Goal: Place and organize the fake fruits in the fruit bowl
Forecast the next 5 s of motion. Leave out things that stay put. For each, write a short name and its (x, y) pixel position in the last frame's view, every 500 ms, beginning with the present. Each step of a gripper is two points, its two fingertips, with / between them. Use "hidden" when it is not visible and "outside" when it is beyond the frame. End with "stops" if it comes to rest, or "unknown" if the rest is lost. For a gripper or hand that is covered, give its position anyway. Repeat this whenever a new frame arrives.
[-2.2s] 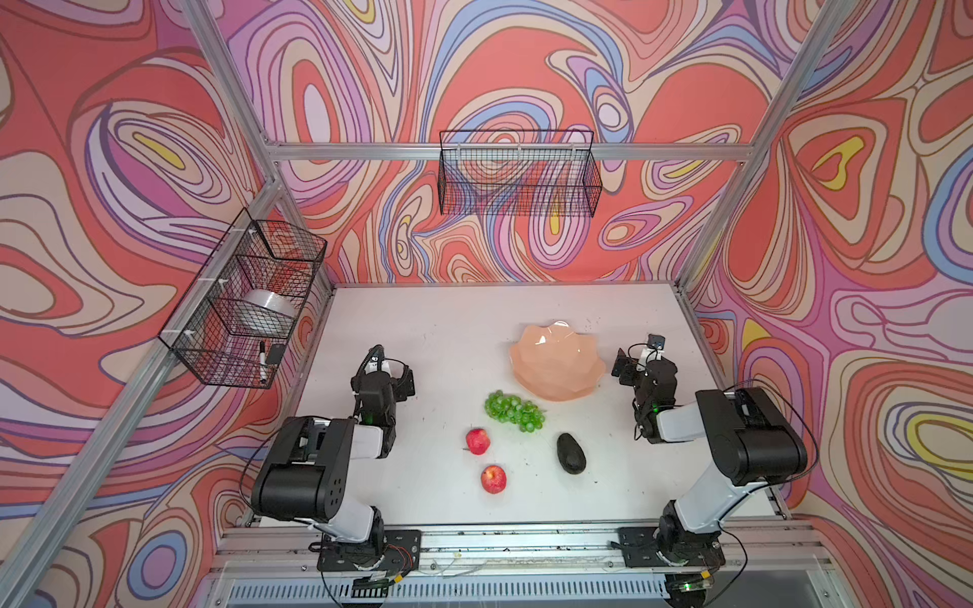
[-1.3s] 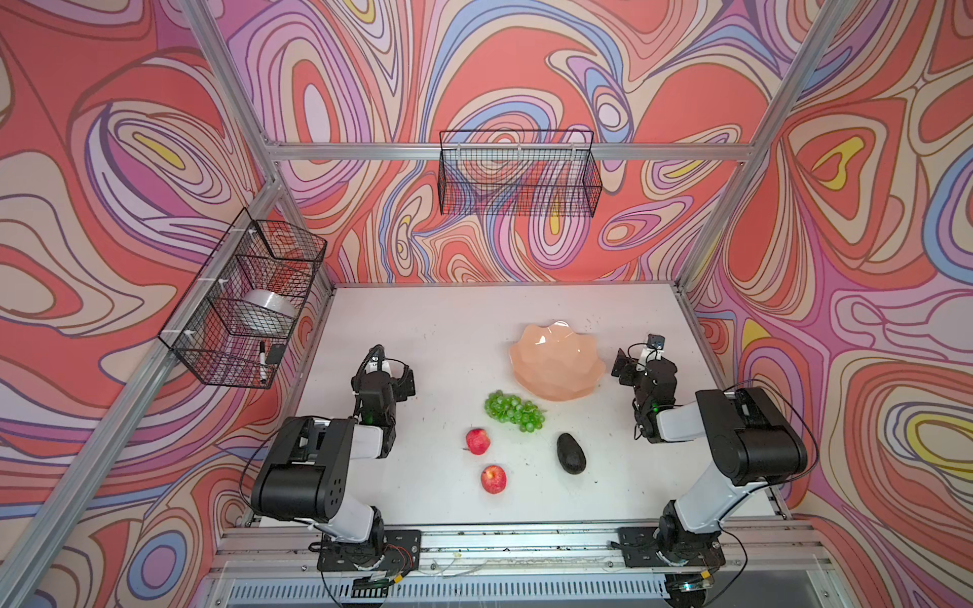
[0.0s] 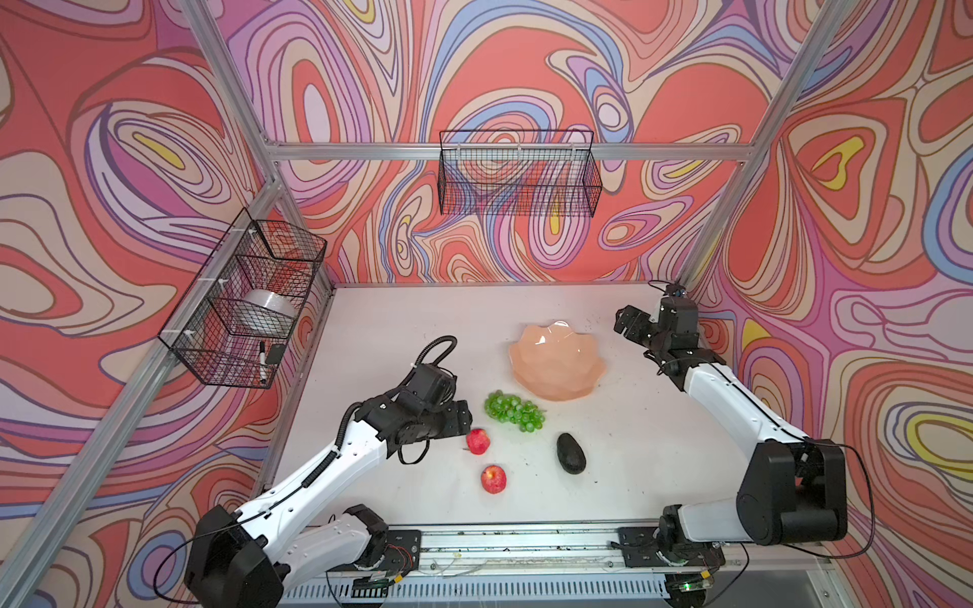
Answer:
red pomegranate: (477, 441) (477, 441) (476, 438) hidden hidden (549, 360) stops
dark avocado: (570, 453) (570, 453) (570, 453) (570, 453) (570, 453) (570, 453) (570, 453) (570, 453) (577, 432) (593, 378) (577, 357)
robot's left gripper: (437, 425)/(470, 419) (455, 443)/(488, 440) (467, 441)/(487, 439) (498, 383)/(514, 384) (543, 353)/(557, 355) (545, 359)/(560, 361) (538, 347)/(561, 348) (455, 292)/(491, 288) (404, 314)/(446, 303) (401, 322)/(443, 312) (393, 338)/(435, 329)
robot's right gripper: (618, 312)/(648, 326) (618, 315)/(648, 330) (619, 316)/(650, 331) (619, 317)/(650, 332) (625, 331)/(657, 345) (624, 345)/(656, 361) (594, 363)/(625, 371) (557, 448)/(589, 447) (562, 453)/(582, 453) (584, 377)/(606, 380) (566, 357)/(585, 358)

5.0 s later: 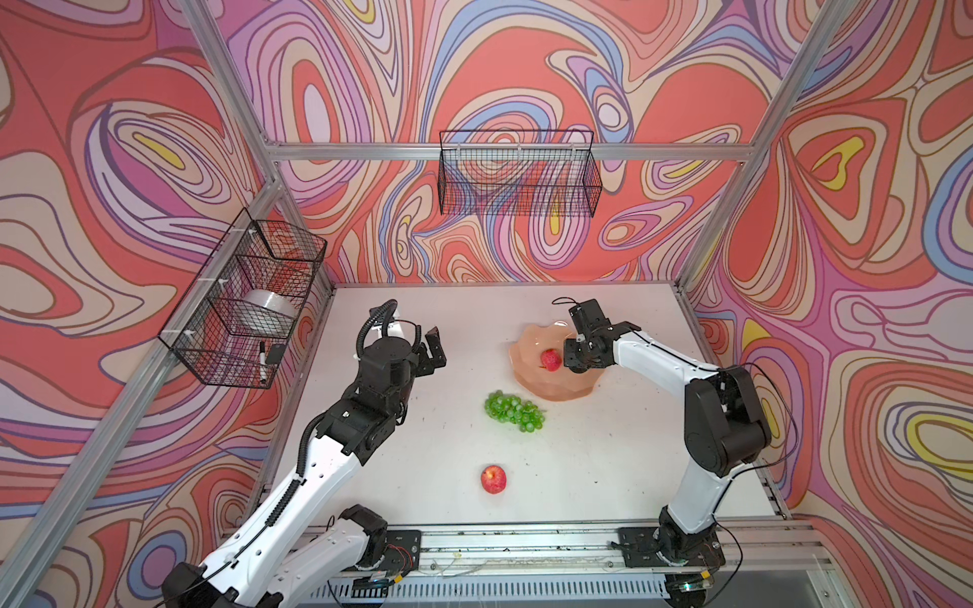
red apple: (493, 479) (493, 479) (493, 479) (493, 479) (493, 479) hidden hidden hidden hidden hidden (546, 374)
robot's left gripper: (393, 338)/(436, 330) (403, 353)/(445, 348) (424, 374)/(460, 370) (470, 455)/(506, 462) (469, 475)/(507, 481) (481, 477)/(501, 481) (519, 382)/(538, 386) (546, 375)/(562, 381) (547, 375)/(564, 379) (542, 370)/(567, 376) (461, 324)/(494, 321)
robot's right gripper: (566, 357)/(585, 358) (561, 361)/(579, 362) (555, 356)/(582, 357) (565, 315)/(598, 318) (570, 326)/(604, 330) (572, 326)/(606, 330) (575, 326)/(610, 330) (596, 320)/(633, 327) (595, 323)/(633, 330) (596, 326)/(634, 331) (547, 366)/(579, 357)

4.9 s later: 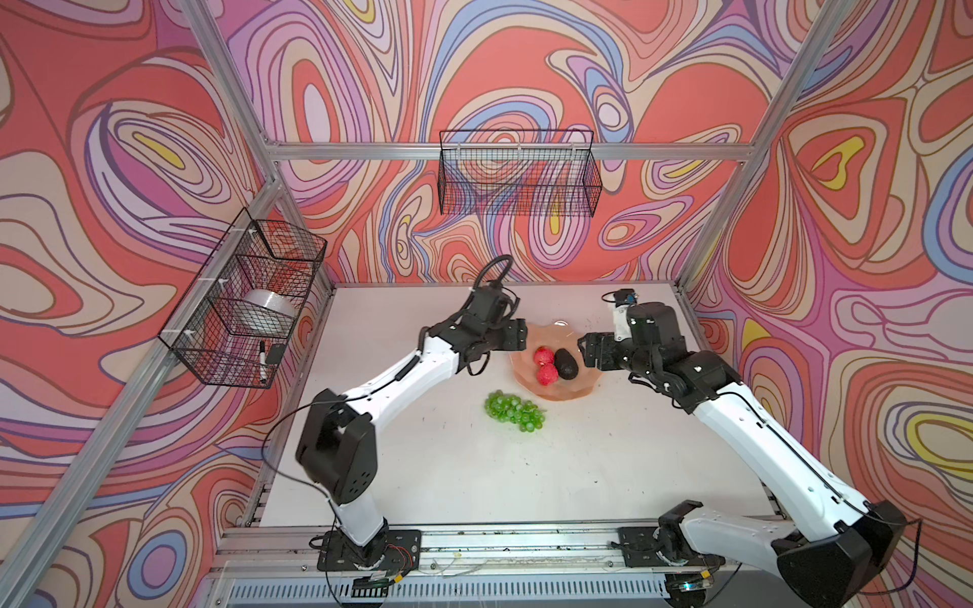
green grape bunch: (515, 410) (515, 410) (515, 410) (515, 410) (511, 413) (525, 390) (567, 347) (580, 351) (583, 360) stops
robot's left gripper: (497, 332)/(527, 332) (384, 350)/(419, 335) (374, 361)/(409, 344) (367, 369)/(402, 350) (366, 372)/(401, 353) (363, 372)/(398, 352) (362, 372)/(397, 352) (362, 371)/(398, 352) (360, 371)/(395, 351) (354, 377)/(392, 364) (357, 389)/(396, 381)
robot's right gripper: (578, 343)/(612, 341) (508, 413)/(534, 392) (492, 416)/(514, 394) (494, 420)/(516, 399) (495, 418)/(509, 405) (490, 394)/(497, 390) (556, 333)/(565, 333) (568, 348)/(577, 348) (563, 347)/(586, 347) (597, 322)/(631, 327) (622, 362)/(657, 368)

